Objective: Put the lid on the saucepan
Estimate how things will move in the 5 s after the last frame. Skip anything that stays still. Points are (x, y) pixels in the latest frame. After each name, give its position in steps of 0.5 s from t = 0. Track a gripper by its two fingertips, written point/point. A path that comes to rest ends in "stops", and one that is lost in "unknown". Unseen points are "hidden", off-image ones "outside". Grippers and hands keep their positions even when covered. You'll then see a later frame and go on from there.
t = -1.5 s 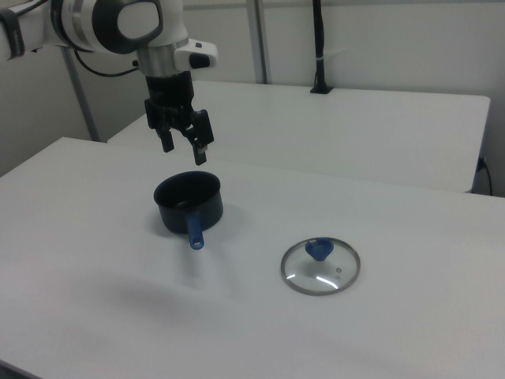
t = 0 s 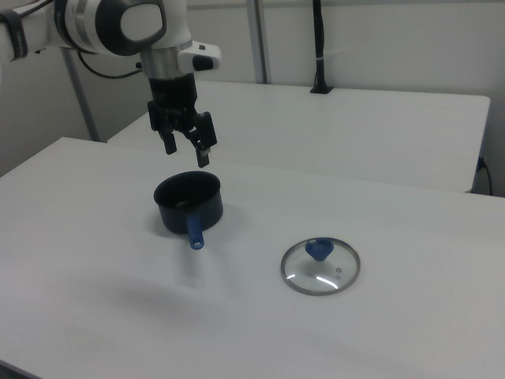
glass lid with blue knob: (320, 266) (320, 266) (320, 266) (320, 266) (321, 261) (322, 252) (323, 243) (295, 224) (257, 202) (215, 186) (194, 182)
robot gripper: (171, 152)/(204, 166) (239, 184)/(270, 200) (287, 213)/(315, 230) (305, 239)/(328, 253) (315, 246)/(334, 258) (316, 237)/(334, 249) (318, 229)/(334, 239) (290, 209)/(306, 219) (252, 186)/(267, 195) (211, 171)/(224, 179) (190, 168)/(202, 175)

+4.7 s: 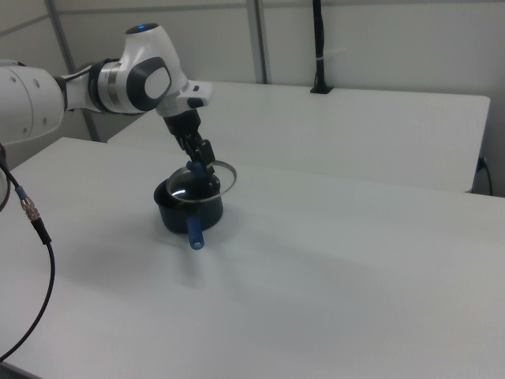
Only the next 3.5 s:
glass lid with blue knob: (201, 182) (191, 182) (189, 184) (188, 186) stops
robot gripper: (197, 167)/(210, 174) (186, 169)/(199, 176) (184, 169)/(197, 176) (182, 169)/(195, 176) (181, 169)/(194, 175) (180, 162)/(199, 170) (180, 153)/(205, 164) (177, 150)/(206, 161)

